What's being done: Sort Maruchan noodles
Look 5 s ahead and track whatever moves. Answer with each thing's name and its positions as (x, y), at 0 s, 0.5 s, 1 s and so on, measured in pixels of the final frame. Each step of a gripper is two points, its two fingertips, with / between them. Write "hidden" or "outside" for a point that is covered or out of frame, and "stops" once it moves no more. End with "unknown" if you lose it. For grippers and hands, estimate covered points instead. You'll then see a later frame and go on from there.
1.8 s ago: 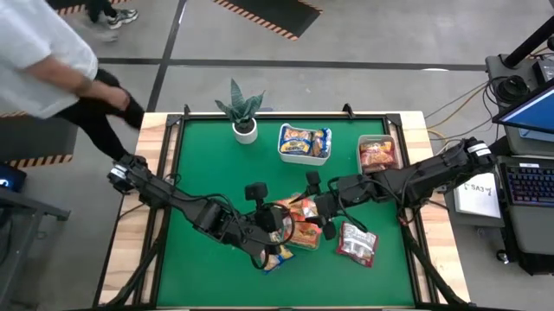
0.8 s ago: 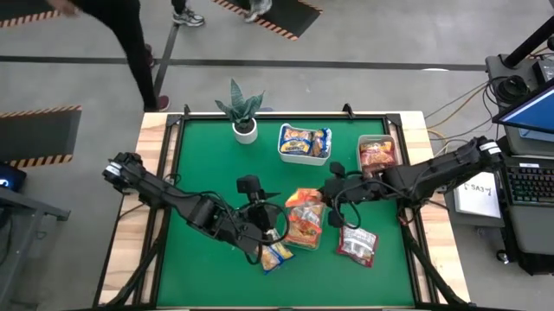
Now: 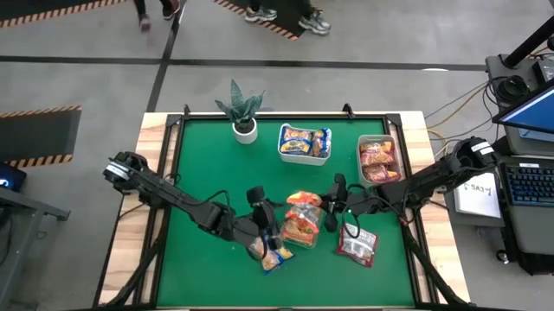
robot's left gripper: (289, 206)/(292, 216) (289, 197)/(293, 206) (290, 200)/(294, 209) (291, 186)/(296, 194) (297, 205)/(300, 214) (296, 209)/(299, 218) (296, 211)/(298, 220) (296, 218)/(297, 227) (294, 224)/(295, 234) (292, 227)/(293, 236) (292, 229)/(293, 239)
robot's right gripper: (310, 201)/(310, 199) (306, 216)/(307, 208) (314, 219)/(315, 212) (328, 213)/(329, 210) (320, 204)/(320, 204) (324, 202)/(324, 202) (314, 201)/(314, 201) (311, 209)/(311, 209) (312, 207)/(312, 207) (304, 224)/(304, 224) (307, 221)/(307, 221)

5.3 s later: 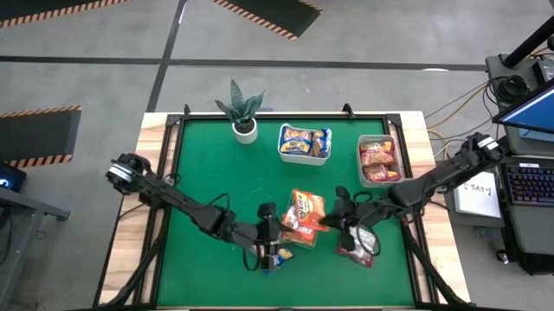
robot's left gripper: (294, 233)/(294, 244) (301, 234)/(300, 246) (302, 225)/(301, 236) (304, 217)/(303, 228) (304, 212)/(304, 222) (303, 205)/(303, 216) (307, 197)/(308, 208) (306, 193)/(306, 203) stops
robot's right gripper: (318, 222)/(318, 222) (346, 258)/(346, 257) (355, 253)/(356, 252) (353, 265)/(355, 255) (364, 257)/(365, 244) (356, 261)/(359, 248) (354, 253)/(357, 240) (354, 257)/(362, 236) (357, 262)/(363, 241) (350, 254)/(355, 233) (351, 252)/(354, 239)

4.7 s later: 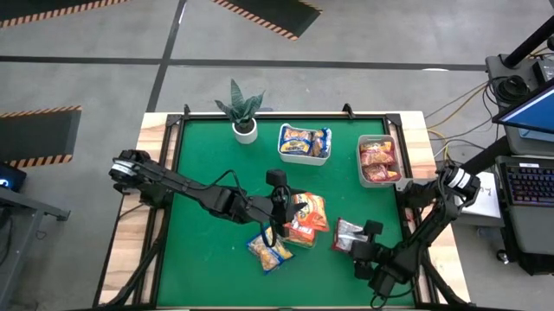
dark red noodle packet: (352, 239) (352, 241) (354, 242) (354, 242) (351, 230) (351, 195) (356, 170) (367, 159) (373, 154) stops
robot's right gripper: (350, 253)/(354, 236) (351, 251)/(353, 241) (353, 248)/(354, 243) (354, 246)/(354, 244) (353, 235)/(353, 233) (351, 201)/(352, 200) (360, 160)/(361, 159) (371, 148)/(373, 147) (374, 150)/(375, 150) (371, 156)/(372, 156) (369, 156)/(374, 158)

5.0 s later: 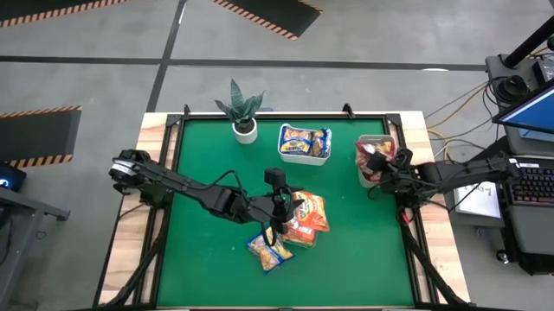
robot's left gripper: (303, 189)/(303, 198) (303, 189)/(303, 198) (303, 188)/(303, 198) (303, 188)/(303, 198) (299, 190)/(299, 200) (286, 187)/(286, 196) (271, 174)/(273, 184) (271, 174)/(274, 184) (272, 174)/(274, 184) (272, 174)/(275, 184) (260, 199)/(264, 207)
robot's right gripper: (369, 156)/(374, 158) (369, 151)/(376, 152) (357, 153)/(363, 151) (362, 169)/(369, 156) (354, 175)/(359, 161) (348, 173)/(353, 160) (353, 167)/(357, 159) (365, 154)/(365, 154) (367, 165)/(367, 165) (369, 163)/(375, 160) (363, 159)/(372, 153)

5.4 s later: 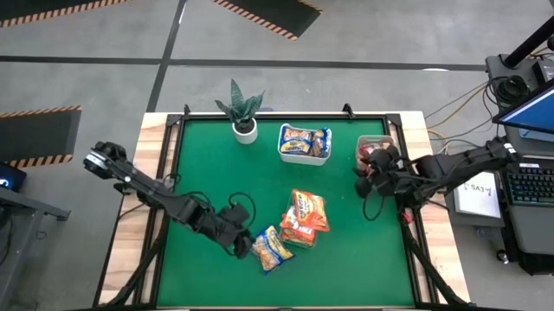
blue and yellow noodle packet: (270, 250) (270, 250) (270, 250) (270, 250) (269, 248) (265, 246) (260, 245) (257, 244) (257, 243) (255, 237) (254, 232)
robot's left gripper: (251, 234)/(255, 240) (258, 253)/(261, 261) (257, 249)/(262, 258) (258, 247)/(262, 257) (259, 243)/(263, 253) (256, 241)/(258, 246) (253, 242)/(253, 242) (255, 240)/(255, 240) (252, 265)/(252, 265) (234, 243)/(234, 243) (244, 248)/(244, 248)
robot's right gripper: (353, 168)/(361, 160) (349, 172)/(355, 163) (347, 174)/(353, 164) (347, 174)/(353, 165) (347, 174)/(353, 165) (344, 176)/(351, 166) (322, 197)/(325, 185) (294, 219)/(294, 206) (284, 222)/(283, 209) (271, 223)/(271, 210) (263, 210)/(265, 199)

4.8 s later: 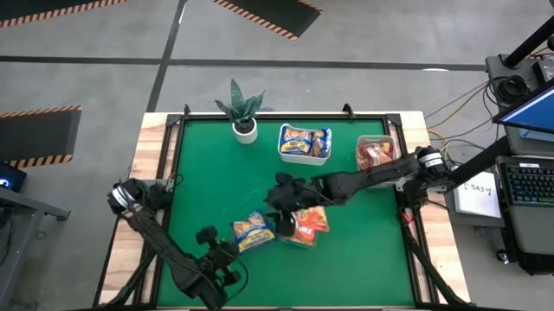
blue and yellow noodle packet: (254, 232) (254, 232) (254, 232) (253, 233) (252, 233) (249, 233) (247, 232) (252, 218) (261, 198) (265, 188) (265, 188)
robot's left gripper: (235, 243)/(235, 243) (255, 262)/(255, 262) (245, 246)/(245, 246) (244, 244)/(244, 244) (244, 244)/(244, 244) (245, 244)/(245, 244) (245, 243)/(245, 243) (240, 240)/(240, 240) (237, 231)/(237, 231) (242, 225)/(242, 225) (256, 199)/(256, 199)
robot's right gripper: (264, 214)/(264, 202) (263, 205)/(265, 194) (258, 203)/(261, 192) (252, 210)/(254, 200) (257, 221)/(255, 210) (252, 225)/(251, 215) (252, 226)/(250, 219) (251, 213)/(251, 213) (265, 183)/(265, 183) (305, 156)/(305, 156) (312, 157)/(312, 157)

